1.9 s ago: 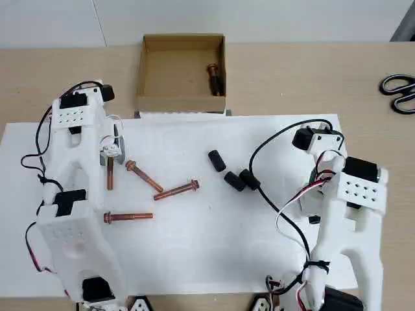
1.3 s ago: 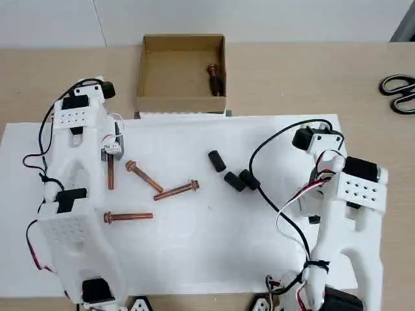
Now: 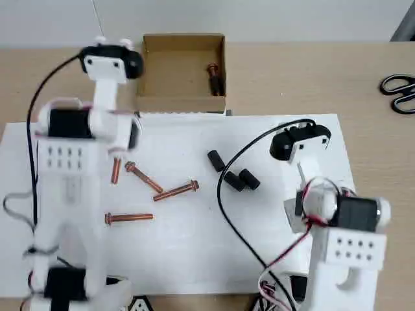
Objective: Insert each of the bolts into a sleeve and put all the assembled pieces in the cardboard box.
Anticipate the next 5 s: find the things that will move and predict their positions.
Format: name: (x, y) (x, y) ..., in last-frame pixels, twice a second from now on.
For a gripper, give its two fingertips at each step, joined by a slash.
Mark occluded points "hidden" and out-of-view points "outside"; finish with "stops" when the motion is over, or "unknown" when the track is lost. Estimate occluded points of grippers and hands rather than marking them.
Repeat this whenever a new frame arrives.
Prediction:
copper bolt: (118, 162) (110, 146) (123, 158) (136, 169) (148, 171) (161, 174) (169, 175) (171, 176) (177, 182) (182, 189) (188, 195)
left gripper: (115, 148)/(124, 149) (104, 139)/(115, 141) (117, 151)/(128, 152) (130, 163)/(141, 164) (143, 165)/(154, 166) (155, 167)/(167, 168) (163, 168)/(175, 169) (165, 170)/(178, 171) (171, 175)/(184, 177) (176, 182)/(189, 185) (182, 190)/(194, 194)
right gripper: (298, 187)/(309, 185) (299, 185)/(311, 182) (264, 190)/(276, 186) (229, 196)/(240, 190) (215, 201)/(225, 194) (201, 206)/(211, 199) (187, 213)/(197, 206) (186, 214)/(196, 206) (187, 213)/(197, 206) (189, 212)/(199, 204) (191, 211)/(200, 203)

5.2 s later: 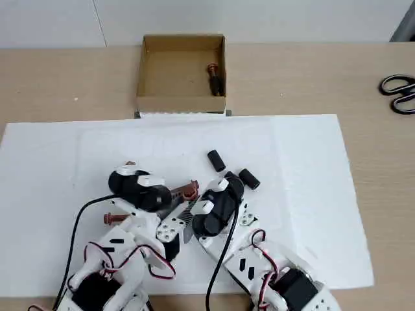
copper bolt: (190, 198) (196, 203) (209, 196) (209, 147) (209, 98) (207, 59) (203, 60) (206, 62) stops
left gripper: (184, 193)/(196, 198) (180, 189)/(200, 207) (172, 178)/(178, 180) (158, 177)/(164, 179) (144, 175)/(149, 177) (132, 174)/(137, 176) stops
right gripper: (191, 211)/(201, 203) (194, 212)/(204, 204) (206, 203)/(217, 196) (205, 153)/(215, 148) (204, 104)/(214, 101) (202, 64)/(212, 62) (196, 65)/(207, 62) (194, 71)/(210, 67) (195, 89)/(212, 85) (198, 119)/(214, 115) (204, 143)/(220, 137)

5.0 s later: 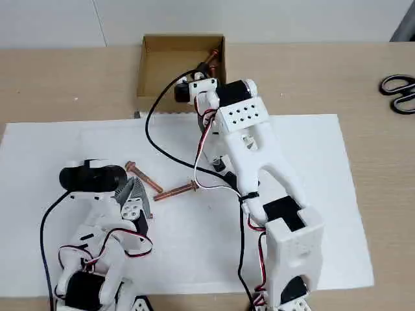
left gripper: (132, 177)/(138, 178) (132, 177)/(138, 178) (132, 177)/(138, 178) (132, 177)/(138, 178) (130, 169)/(135, 169) (124, 154)/(130, 154) (129, 141)/(135, 142) (153, 152)/(157, 157) (172, 168)/(176, 176) (181, 175)/(186, 186) (184, 180)/(189, 194)
right gripper: (204, 143)/(220, 137) (205, 152)/(221, 146) (209, 162)/(223, 156) (211, 163)/(221, 158) (219, 152)/(229, 148) (246, 137)/(256, 135) (268, 136)/(278, 136) (279, 151)/(290, 151) (285, 165)/(296, 166) (286, 170)/(296, 172) (286, 171)/(296, 172)

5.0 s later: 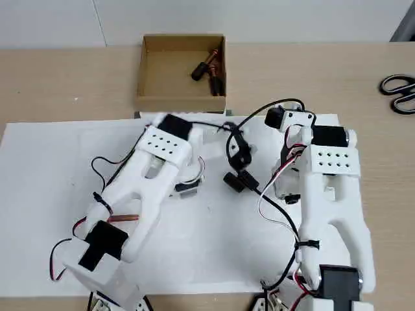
copper bolt: (176, 191) hidden hidden hidden hidden hidden (174, 142) (162, 155) (155, 168) (165, 171) (173, 177)
black sleeve: hidden hidden hidden hidden hidden hidden (266, 185) hidden hidden hidden (197, 203)
left gripper: (184, 180)/(189, 194) (185, 183)/(189, 196) (185, 186)/(188, 194) (185, 174)/(188, 182) (184, 162)/(188, 170) (178, 148)/(185, 153) (170, 138)/(181, 140) (157, 151)/(169, 152) (150, 165)/(162, 165) (160, 168)/(172, 168) (167, 173)/(180, 175)
right gripper: (286, 171)/(296, 172) (286, 171)/(296, 172) (286, 171)/(296, 172) (287, 171)/(297, 172) (285, 172)/(296, 172) (276, 177)/(288, 176) (259, 188)/(272, 183) (229, 201)/(240, 194) (206, 209)/(216, 201) (198, 209)/(208, 201) (193, 209)/(202, 201)

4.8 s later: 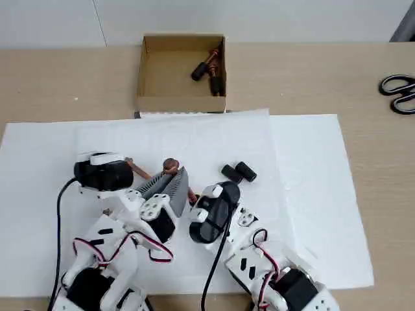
copper bolt: (171, 174) (176, 183) (181, 193) (184, 198) (184, 198) (189, 201) (198, 198) (212, 189) (229, 166) (220, 117) (203, 68)
black sleeve: (197, 203) hidden hidden hidden hidden hidden hidden (207, 200) hidden hidden (200, 61)
left gripper: (165, 170)/(178, 170) (170, 179)/(183, 181) (174, 188)/(187, 191) (177, 193)/(190, 198) (176, 193)/(192, 198) (180, 188)/(195, 204) (170, 180)/(181, 193) (148, 174)/(154, 176) (123, 183)/(129, 183) stops
right gripper: (194, 209)/(204, 201) (191, 210)/(200, 202) (187, 211)/(197, 203) (186, 211)/(195, 203) (186, 211)/(196, 203) (190, 211)/(199, 203) (196, 207)/(206, 200) (207, 198)/(218, 192) (224, 174)/(235, 168) (216, 124)/(227, 118) (199, 74)/(209, 69)

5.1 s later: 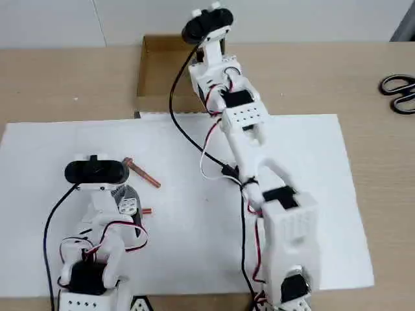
copper bolt: (200, 58) hidden hidden hidden (202, 72) hidden (202, 72) stops
black sleeve: (200, 61) hidden hidden hidden hidden hidden (205, 82) stops
right gripper: (195, 64)/(206, 60) (194, 66)/(207, 62) (194, 69)/(209, 64) (195, 78)/(211, 73) (200, 98)/(216, 93) (208, 128)/(223, 121) (214, 155)/(229, 147) (218, 162)/(231, 153) (221, 168)/(234, 159) (223, 174)/(235, 163) (225, 177)/(235, 167)

